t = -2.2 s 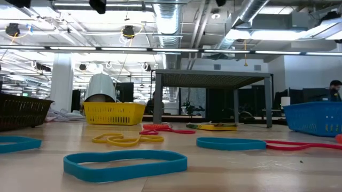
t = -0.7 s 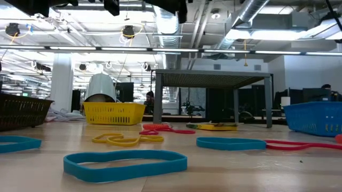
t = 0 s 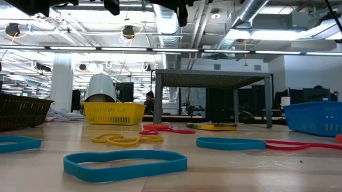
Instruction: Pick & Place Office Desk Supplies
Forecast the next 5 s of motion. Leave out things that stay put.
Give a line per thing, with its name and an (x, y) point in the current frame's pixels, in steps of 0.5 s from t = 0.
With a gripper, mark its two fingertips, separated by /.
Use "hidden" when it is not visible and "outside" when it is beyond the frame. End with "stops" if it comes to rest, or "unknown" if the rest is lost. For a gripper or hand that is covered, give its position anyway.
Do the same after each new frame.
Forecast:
purple spiral hair tie: hidden hidden (229, 3) (281, 35) (322, 67) (323, 91) (326, 100) hidden hidden hidden hidden
robot's left gripper: outside outside outside outside outside outside (137, 1)/outside stops
robot's right gripper: outside outside (221, 7)/(221, 8) (291, 33)/(291, 33) (325, 72)/(325, 72) (325, 93)/(325, 93) (327, 103)/(328, 103) (315, 98)/(324, 99) (286, 58)/(287, 66) (341, 89)/(339, 92) outside

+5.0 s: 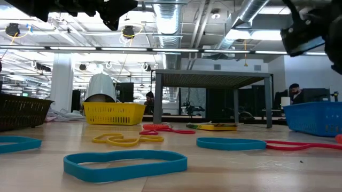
red spiral hair tie: (340, 139) (340, 139) (340, 138) (339, 130) (324, 68) (323, 45) (316, 69) (315, 82) (320, 95) (325, 110) (327, 113)
robot's right gripper: outside outside outside outside (319, 65)/(319, 65) (318, 41)/(318, 41) (311, 65)/(311, 65) (311, 78)/(311, 78) (318, 93)/(318, 93) (321, 106)/(321, 106) (325, 111)/(325, 111)

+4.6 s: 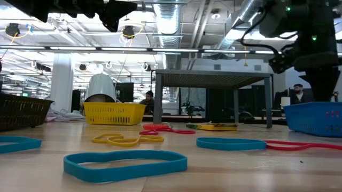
robot's left gripper: (136, 5)/outside (136, 5)/outside (136, 6)/outside (136, 8)/outside (136, 8)/outside (136, 8)/outside (135, 12)/outside (135, 13)/outside (135, 13)/outside (135, 12)/outside outside
robot's right gripper: (324, 109)/(324, 109) (325, 111)/(325, 111) (328, 111)/(330, 109) (319, 80)/(321, 83) outside outside outside outside outside outside (334, 53)/(334, 53)

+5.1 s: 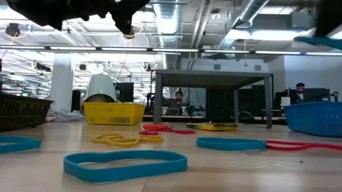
teal rubber band: (323, 43) (223, 27) (178, 29) (162, 29) (161, 26) (160, 19) (159, 10) (153, 10) (136, 9) (97, 12) (42, 28)
robot's left gripper: outside outside (161, 26)/(160, 13) (161, 24)/(157, 10) (160, 20)/(155, 5) (159, 14)/(157, 11) (157, 9)/(157, 9) (152, 9)/(152, 9) outside (103, 3)/(103, 3) (36, 12)/(36, 12)
robot's right gripper: (312, 45)/(312, 45) (214, 18)/(214, 18) (175, 25)/(175, 25) (161, 30)/(161, 30) (159, 23)/(159, 23) (157, 13)/(157, 13) (156, 10)/(156, 10) outside/(156, 14) (156, 3)/(157, 17) (156, 6)/(158, 19) (156, 9)/(158, 21)

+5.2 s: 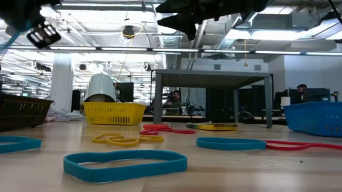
teal rubber band: (14, 36) (4, 80) (4, 82) (4, 84) hidden hidden hidden hidden hidden hidden hidden
robot's left gripper: (23, 34)/(23, 34) (5, 77)/(5, 77) (3, 82)/(3, 82) (3, 82)/(3, 82) (9, 85)/outside (9, 89)/outside (60, 47)/(42, 30) (135, 18)/(132, 6) (147, 28)/(144, 16) stops
robot's right gripper: (157, 10)/(158, 22) (158, 15)/(159, 26) (158, 16)/(160, 28) (158, 16)/(160, 28) (158, 16)/(160, 27) (158, 16)/(160, 28) (173, 41)/(175, 50) (210, 58)/(210, 59) (223, 75)/(221, 72) (235, 109)/(229, 102) (241, 108)/(237, 100)

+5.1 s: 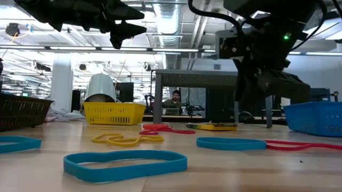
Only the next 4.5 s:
yellow Crayola crayon box: (212, 126) (212, 126) (212, 126) (212, 126) (211, 121) (210, 112) (200, 78) (185, 45) (170, 28) (162, 23)
robot's left gripper: (146, 29)/(144, 17) (146, 29)/(144, 17) (146, 29)/(144, 17) (146, 29)/(144, 17) (146, 29)/(144, 17) (147, 28)/(144, 18) (146, 29)/(143, 22) (142, 35)/(138, 31) (142, 35)/(135, 31) (144, 26)/(138, 20)
robot's right gripper: (240, 108)/(237, 100) (242, 119)/(239, 110) (237, 125)/(234, 117) (229, 126)/(227, 119) (230, 131)/(230, 131) (224, 115)/(224, 115) (215, 60)/(215, 60) (203, 30)/(203, 30) (190, 17)/(190, 17) (182, 14)/(182, 14)

